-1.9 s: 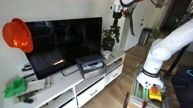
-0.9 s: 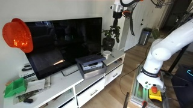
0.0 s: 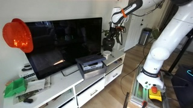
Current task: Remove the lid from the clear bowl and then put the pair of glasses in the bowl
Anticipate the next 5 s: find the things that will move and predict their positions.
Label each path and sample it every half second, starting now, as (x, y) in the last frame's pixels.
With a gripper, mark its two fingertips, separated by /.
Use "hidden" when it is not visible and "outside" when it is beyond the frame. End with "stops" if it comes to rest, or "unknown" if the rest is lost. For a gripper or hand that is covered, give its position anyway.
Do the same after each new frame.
clear round lid: (107, 52) (107, 52) (107, 52) (107, 52) (107, 52) (107, 52) (107, 52) (107, 52) (107, 52) (113, 50) (120, 51)
gripper: (112, 39)/(109, 41) (113, 48)/(108, 49) (112, 48)/(108, 49) (115, 50)/(110, 50) (115, 50)/(110, 50) (113, 51)/(110, 51) (113, 52)/(110, 52) (111, 53)/(111, 53) (111, 52)/(111, 52) (115, 48)/(114, 48) (125, 49)/(125, 50)

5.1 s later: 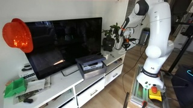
clear round lid: (122, 52) (120, 55) (117, 55) stops
gripper: (126, 50)/(126, 50) (123, 55)/(123, 55) (118, 57)/(117, 57) (116, 57)/(115, 57) (114, 56)/(114, 56) (113, 57)/(112, 57) (115, 54)/(112, 54) (116, 54)/(111, 53) (116, 54)/(111, 55) (114, 55)/(111, 55) (112, 55)/(112, 55)

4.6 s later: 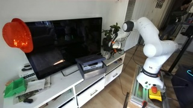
pair of glasses: (112, 56) (112, 55) (111, 55) (111, 53) (110, 50) (108, 50) (107, 51) (106, 53) (105, 54) stops
gripper: (113, 55)/(111, 55) (112, 55)/(112, 55) (113, 53)/(112, 53) (113, 51)/(112, 51) (112, 49)/(111, 49) (110, 50)/(109, 50) (108, 51)/(107, 51) (106, 52)/(105, 52) (105, 53)/(104, 53) (106, 53)/(104, 53) (107, 53)/(104, 53)

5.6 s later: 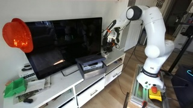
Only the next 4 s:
gripper: (106, 53)/(106, 53) (107, 53)/(107, 53) (108, 53)/(108, 53) (107, 53)/(107, 53) (106, 54)/(105, 54) (107, 53)/(104, 52) (108, 48)/(105, 48) (112, 43)/(109, 44) (115, 41)/(112, 42)

